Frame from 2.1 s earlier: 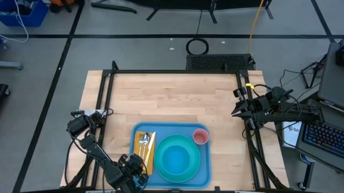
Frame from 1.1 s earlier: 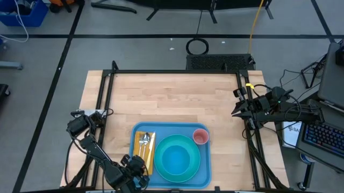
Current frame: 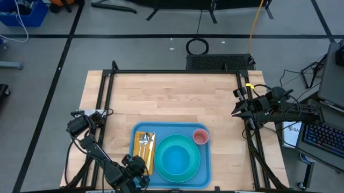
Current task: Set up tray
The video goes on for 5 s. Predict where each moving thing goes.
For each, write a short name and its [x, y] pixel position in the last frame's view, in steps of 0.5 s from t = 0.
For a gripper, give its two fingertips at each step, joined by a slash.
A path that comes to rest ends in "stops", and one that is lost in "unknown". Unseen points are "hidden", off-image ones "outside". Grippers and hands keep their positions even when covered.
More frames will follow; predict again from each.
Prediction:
robot's left gripper: [145, 166]/[146, 166] [145, 166]/[145, 167] [145, 166]/[146, 167] [145, 166]/[146, 167] [146, 167]/[146, 168] [146, 176]/[146, 177] outside outside [158, 183]/[158, 183] [132, 146]/[132, 146] [115, 134]/[115, 135]

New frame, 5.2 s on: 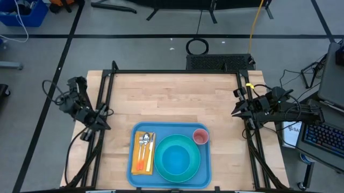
robot's left gripper: [112, 129]/[111, 130] [112, 122]/[111, 123] [117, 121]/[117, 121] stops
robot's right gripper: [232, 115]/[231, 114] [230, 116]/[230, 115] [230, 116]/[229, 115] [230, 116]/[230, 115] [230, 116]/[230, 115] [230, 116]/[230, 115] [230, 116]/[230, 115] [230, 116]/[230, 115] [226, 120]/[226, 120] [218, 131]/[217, 130] [226, 134]/[225, 133]

